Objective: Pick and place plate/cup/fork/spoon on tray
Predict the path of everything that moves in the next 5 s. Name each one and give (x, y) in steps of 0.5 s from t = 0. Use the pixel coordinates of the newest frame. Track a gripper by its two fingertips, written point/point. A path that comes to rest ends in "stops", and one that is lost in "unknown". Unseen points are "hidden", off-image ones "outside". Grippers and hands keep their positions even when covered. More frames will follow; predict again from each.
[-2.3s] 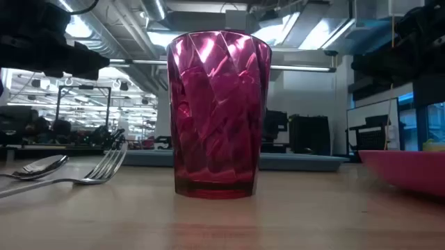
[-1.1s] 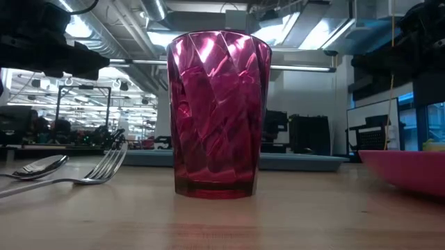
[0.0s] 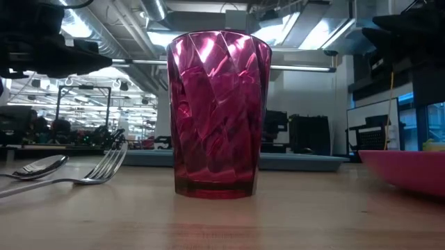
pink plate: (430, 172) (430, 172) (430, 172) (430, 172) (430, 172) (430, 172) (430, 172) (430, 172) (407, 160) (368, 141) (330, 123)
robot's left gripper: (111, 62)/(104, 62) (104, 40)/(96, 35) (120, 34)/(116, 29) (121, 35)/(118, 30) (121, 39)/(118, 34) stops
robot's right gripper: (375, 23)/(365, 33) (375, 23)/(365, 33) (398, 9)/(383, 22) outside (428, 64)/(426, 74) (424, 101)/(411, 104) (411, 124)/(399, 125) (400, 158)/(386, 156) (398, 182)/(384, 179) (399, 152)/(398, 152) (320, 79)/(320, 79)

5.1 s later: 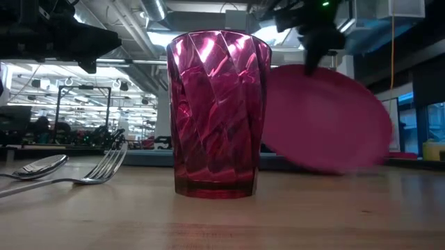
pink plate: (322, 119) (284, 126) (247, 133) (224, 141) (224, 150) stops
robot's left gripper: (121, 41)/(118, 36) (121, 41)/(118, 36) (121, 41)/(118, 36) (121, 41)/(118, 36) (121, 41)/(118, 36) (121, 41)/(118, 36) (121, 41)/(118, 36) (121, 41)/(118, 36) (122, 36)/(119, 32) (125, 32)/(123, 27) (126, 34)/(124, 31)
robot's right gripper: (308, 75)/(308, 75) (258, 84)/(258, 84) (246, 122)/(247, 122) (246, 122)/(247, 122) (250, 122)/(251, 122) (297, 88)/(298, 87) (355, 83)/(357, 82) (427, 119)/(429, 118) (421, 120)/(423, 119) (384, 111)/(386, 110) (384, 111)/(385, 110)

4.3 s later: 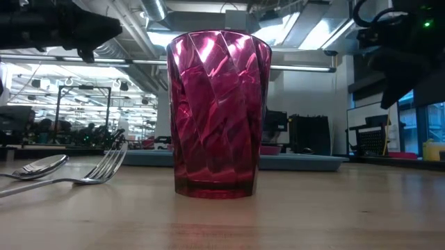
robot's left gripper: (123, 28)/(121, 23) (126, 35)/(124, 30) (132, 26)/(130, 22) (198, 23)/(196, 20) (218, 45)/(217, 40) (227, 45)/(226, 37) (219, 62)/(218, 53) (216, 76)/(215, 68) (216, 68)/(215, 62) (210, 74)/(210, 68) (200, 77)/(201, 71)
robot's right gripper: (385, 111)/(386, 110) (384, 111)/(385, 110) (384, 111)/(385, 110) (379, 108)/(380, 107) (371, 103)/(372, 102) stops

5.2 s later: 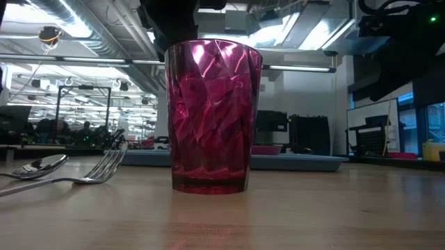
translucent magenta cup: (212, 116) (207, 115) (195, 115) (195, 115) (195, 110) (197, 96) (199, 83) (187, 99) (172, 124) (177, 135) (174, 135)
robot's left gripper: (199, 78)/(200, 72) (198, 94)/(199, 87) (203, 97)/(203, 90) (207, 97)/(207, 91) (211, 94)/(211, 94) (222, 32)/(222, 32) (201, 56)/(201, 56) (185, 85)/(185, 85) (169, 108)/(169, 108) (171, 121)/(172, 121) (166, 122)/(167, 123)

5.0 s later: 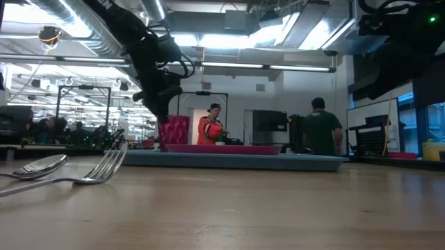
robot's left gripper: (166, 122)/(167, 123) (166, 122)/(167, 122) (166, 122)/(168, 122) (167, 115)/(170, 115) (175, 77)/(178, 76) (174, 50)/(174, 43) (153, 29)/(149, 18) (150, 28)/(148, 18) (155, 32)/(152, 23) (157, 33)/(155, 26) (171, 30)/(171, 23)

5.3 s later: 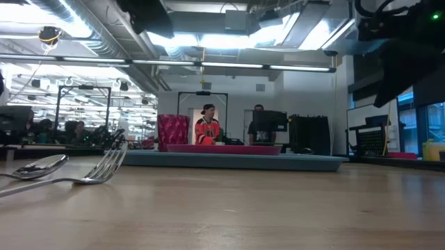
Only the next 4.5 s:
metal fork: (56, 178) (56, 178) (56, 178) (56, 178) (56, 178) (56, 178) (56, 178) (65, 179) (83, 181) (85, 181)
metal spoon: (22, 171) (22, 171) (22, 171) (22, 171) (22, 171) (22, 171) (22, 171) (40, 173) (73, 176) (74, 176)
robot's left gripper: (175, 38)/(175, 33) (161, 50)/(161, 43) (112, 30)/(114, 15) outside/(4, 119) outside outside outside (48, 177)/(48, 177) (138, 160)/(138, 160) (60, 126)/(60, 126)
robot's right gripper: (378, 109)/(379, 108) (369, 108)/(370, 108) (364, 105)/(365, 104) (362, 104)/(363, 103) stops

